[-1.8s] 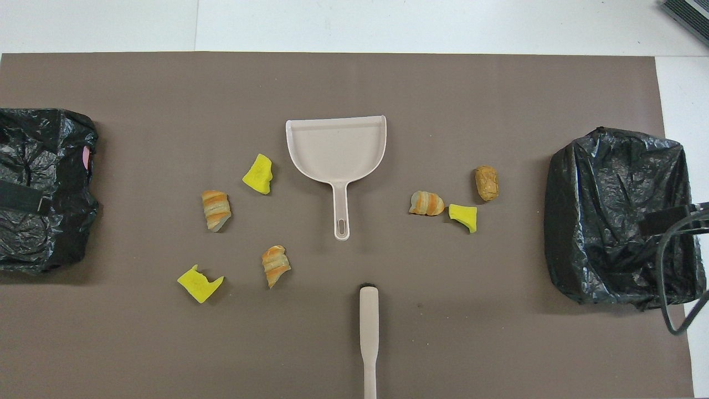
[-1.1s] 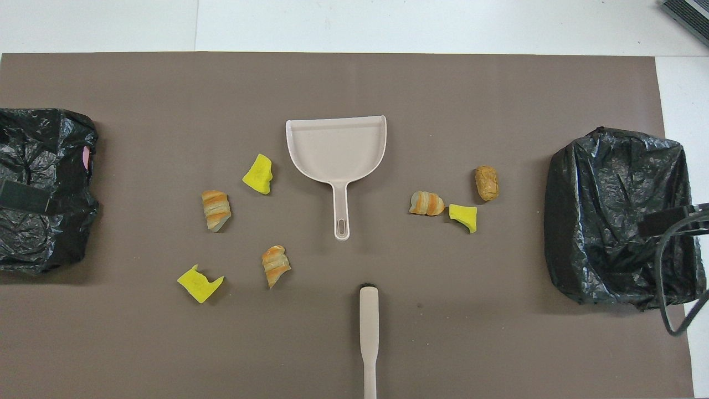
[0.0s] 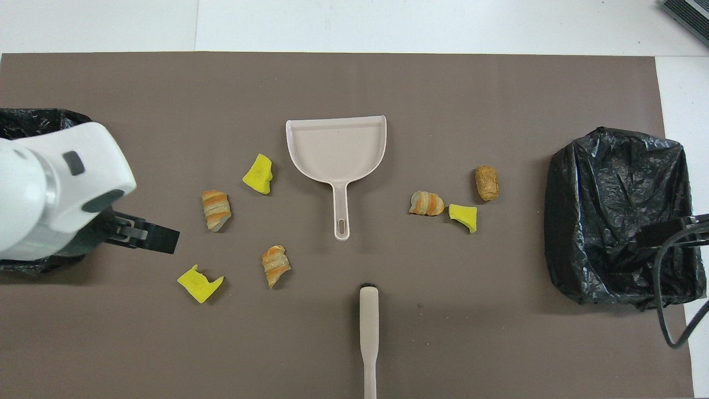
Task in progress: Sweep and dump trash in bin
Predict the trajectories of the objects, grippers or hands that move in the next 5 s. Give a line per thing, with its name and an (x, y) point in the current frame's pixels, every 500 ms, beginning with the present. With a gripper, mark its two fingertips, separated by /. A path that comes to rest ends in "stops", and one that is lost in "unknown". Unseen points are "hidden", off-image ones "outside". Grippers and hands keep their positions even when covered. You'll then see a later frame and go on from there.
beige hand brush: (369, 345) (369, 345) (369, 345) (369, 345) (369, 345) (369, 345) (369, 345) (369, 345) (369, 345) (365, 344) (346, 342)
robot's left gripper: (165, 238)/(101, 223) (263, 281)/(205, 266) (325, 320)/(273, 305) (353, 352)/(306, 339) (364, 370)/(318, 359) (373, 381)/(328, 371) (390, 395)/(347, 387) outside outside/(352, 395) (372, 397)/(358, 395) (350, 387)/(338, 385)
robot's right gripper: (707, 233)/(643, 239) (705, 238)/(642, 243) (703, 244)/(640, 249) (702, 245)/(639, 251) (703, 246)/(640, 251) (703, 246)/(640, 252) (703, 246)/(640, 252) (697, 253)/(636, 259) (697, 260)/(635, 266) stops

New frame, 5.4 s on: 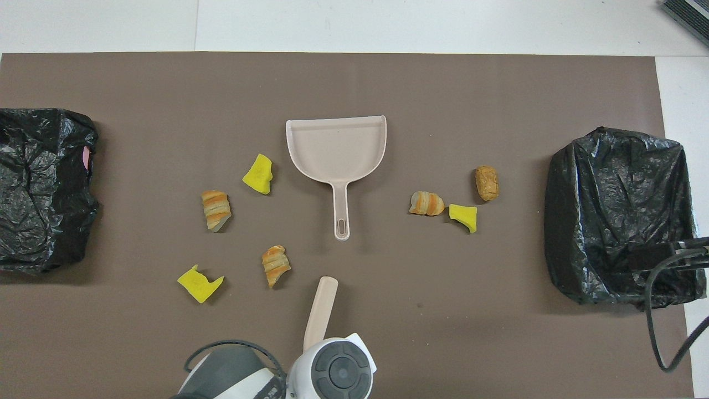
beige dustpan: (337, 162) (337, 162) (337, 162) (337, 162) (337, 162) (337, 162) (337, 162) (341, 159) (347, 152) (338, 146) (359, 181)
beige hand brush: (314, 340) (246, 307) (192, 277) (159, 273) (150, 297) (164, 287) (183, 267) (200, 246) (202, 235) (184, 246) (177, 247)
yellow sponge piece: (201, 285) (201, 285) (201, 285) (201, 285) (201, 285) (204, 282) (209, 277) (214, 272) stops
striped croissant piece: (216, 209) (216, 209) (216, 209) (216, 209) (216, 209) (216, 209) (216, 209) (221, 208) (234, 203) stops
robot's left gripper: (309, 390)/(297, 387) (241, 364)/(226, 363) (195, 321)/(180, 322) (165, 306)/(151, 309) (169, 330)/(156, 337) (183, 321)/(172, 329) (207, 294)/(196, 300) (214, 279)/(202, 281) (209, 265)/(197, 265) (188, 284)/(175, 286) (188, 279)/(175, 282)
robot's right gripper: (696, 256)/(635, 261) (685, 221)/(620, 226) (611, 202)/(549, 202) (511, 190)/(455, 188) (415, 189)/(367, 186) (362, 205)/(319, 203) (362, 213)/(322, 212) (354, 209)/(340, 209) (361, 198)/(348, 200) (376, 198)/(362, 204) (424, 224)/(413, 236)

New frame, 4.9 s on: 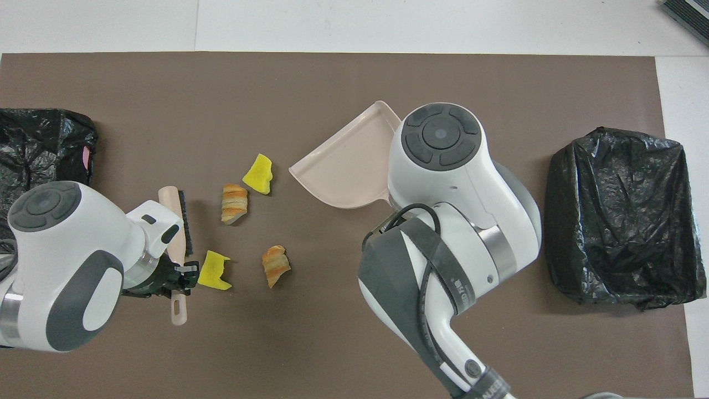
beige dustpan: (358, 163) (362, 220) (369, 250) (352, 257) (343, 260) (335, 265) (336, 265) stops
beige hand brush: (175, 254) (181, 232) (192, 219) (214, 219) (243, 231) (275, 270) (272, 292) (233, 314) (185, 314) (193, 321) (250, 319)
yellow sponge piece: (258, 174) (258, 174) (258, 174) (262, 174) (283, 177) (304, 197) stops
yellow sponge piece: (215, 272) (215, 272) (215, 272) (215, 272) (215, 272) hidden hidden hidden (215, 272) (217, 271) (262, 261)
striped croissant piece: (234, 203) (234, 203) (234, 203) (242, 206) (272, 220) (309, 260) (314, 268) (316, 264) (315, 272) (315, 273) (323, 272)
striped croissant piece: (276, 265) (276, 265) (276, 265) (276, 265) (276, 267) (278, 285) hidden (271, 284) (269, 286) (269, 286) (276, 286)
robot's left gripper: (186, 289)/(173, 292) (192, 267)/(180, 270) (195, 255)/(183, 255) (209, 254)/(198, 253) (234, 263)/(224, 260) (263, 305)/(253, 300) (269, 329)/(257, 325) (242, 355)/(228, 356) (197, 348)/(184, 352) (205, 355)/(192, 359) (267, 352)/(255, 355)
robot's right gripper: (419, 213)/(406, 224) (431, 232)/(426, 247) (437, 255)/(434, 270) (416, 270)/(411, 284) (405, 278)/(400, 292) (400, 283)/(394, 297) (400, 283)/(394, 297) (400, 284)/(394, 297) (401, 279)/(397, 293) stops

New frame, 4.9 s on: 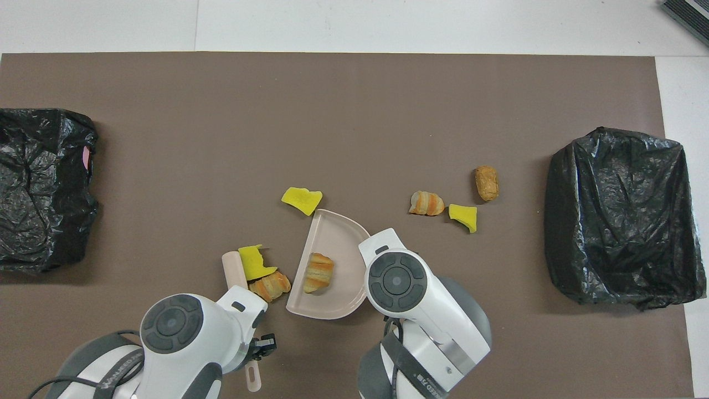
beige hand brush: (244, 320) (286, 309) (292, 289) (285, 264) (264, 221) (241, 189) (242, 196) (265, 233) (282, 270) (278, 278) (273, 286)
yellow sponge piece: (301, 199) (301, 199) (301, 199) (301, 199) (301, 199) (301, 199) (303, 201) (317, 210) (335, 226) (328, 232) (320, 238)
yellow sponge piece: (255, 263) (302, 253) (317, 243) (327, 233) (337, 224) (338, 223) (338, 223) (344, 227) (359, 238) stops
striped croissant piece: (319, 273) (343, 271) (347, 268) (349, 263) (351, 257) (352, 256) (352, 256) (353, 257) (354, 261) stops
striped croissant piece: (270, 286) (308, 288) (314, 281) (317, 272) (319, 261) (320, 259) (320, 259) (322, 260) (326, 263) (326, 267) (326, 271)
robot's left gripper: (256, 353)/(244, 357) (299, 344)/(287, 346) (319, 327)/(307, 329) (291, 309)/(278, 309) (253, 261)/(242, 256) (230, 227)/(219, 222) (220, 226)/(211, 219) (240, 266)/(232, 258) (264, 304)/(256, 296) (268, 326)/(257, 318) (259, 334)/(247, 328)

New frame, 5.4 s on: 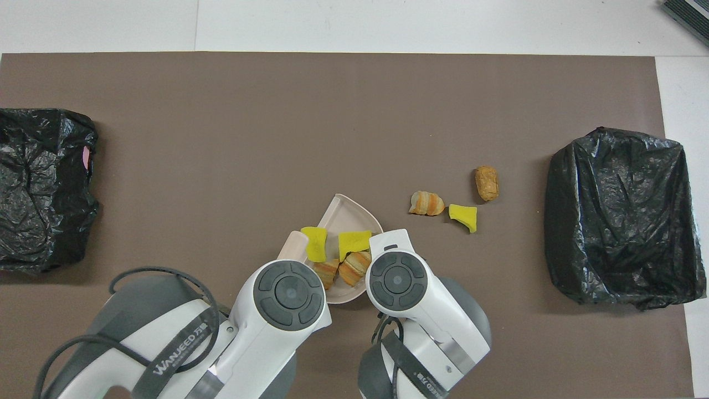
beige dustpan: (346, 257) (352, 239) (361, 221) (414, 194) (514, 185) (622, 204) (698, 229) (708, 224) (708, 215) stops
beige hand brush: (269, 293) (261, 305) (256, 319) (288, 336) (322, 353) (333, 358) stops
yellow sponge piece: (315, 243) (320, 225) (327, 207) (378, 176) (474, 164) (583, 184) (658, 212) (645, 214) (639, 209) (637, 208) (634, 207)
yellow sponge piece: (354, 243) (362, 227) (371, 211) (423, 184) (517, 174) (622, 192) (698, 216) (688, 205) (680, 198) (673, 194) (661, 190)
striped croissant piece: (354, 267) (362, 252) (371, 237) (422, 212) (517, 203) (623, 222) (702, 246) (690, 232) (683, 226) (676, 224) (664, 219)
striped croissant piece: (326, 274) (329, 258) (333, 242) (381, 216) (473, 207) (580, 228) (659, 254) (653, 246) (648, 244) stops
robot's left gripper: (253, 344)/(241, 338) (252, 369)/(238, 366) (261, 365)/(247, 366) (295, 379)/(282, 382) outside outside outside outside (352, 374)/(308, 373) (323, 276)/(278, 274) (240, 217)/(191, 212)
robot's right gripper: (408, 282)/(401, 295) (405, 275)/(397, 288) (425, 259)/(416, 271) (482, 237)/(472, 250) (583, 225)/(573, 238) outside/(705, 265) outside outside outside outside outside

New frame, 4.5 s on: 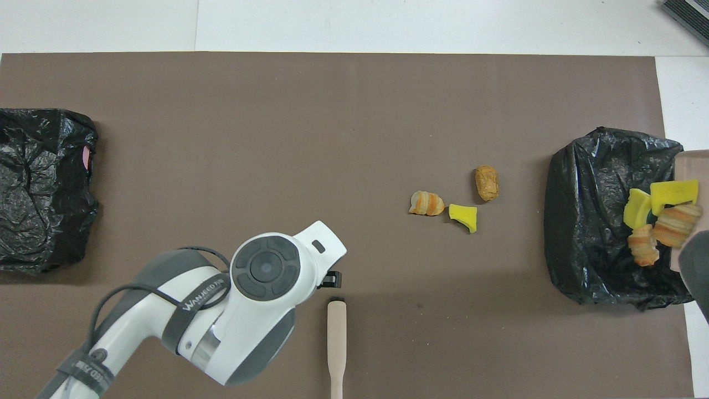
beige dustpan: (708, 213) (708, 211) (706, 215) (659, 210) (575, 195) (491, 180) (407, 165) (351, 165) (331, 167) stops
striped croissant piece: (677, 224) (664, 220) (669, 221) hidden hidden hidden (657, 232) stops
striped croissant piece: (644, 245) (643, 245) (642, 244) hidden hidden hidden (612, 265) stops
robot's left gripper: (325, 279)/(280, 277) (245, 219)/(196, 214) (128, 195)/(69, 188) (86, 197)/(24, 189) (84, 197)/(20, 188) (79, 195)/(15, 187) (79, 193)/(15, 184) (85, 193)/(21, 184) (78, 193)/(13, 185) (81, 193)/(17, 184) (110, 180)/(49, 169)
robot's right gripper: outside outside outside outside (668, 233)/(657, 252) (527, 238)/(511, 248) (427, 226)/(410, 226) (348, 221)/(333, 220) (333, 221)/(319, 220) (348, 210)/(315, 209) (367, 222)/(317, 221)

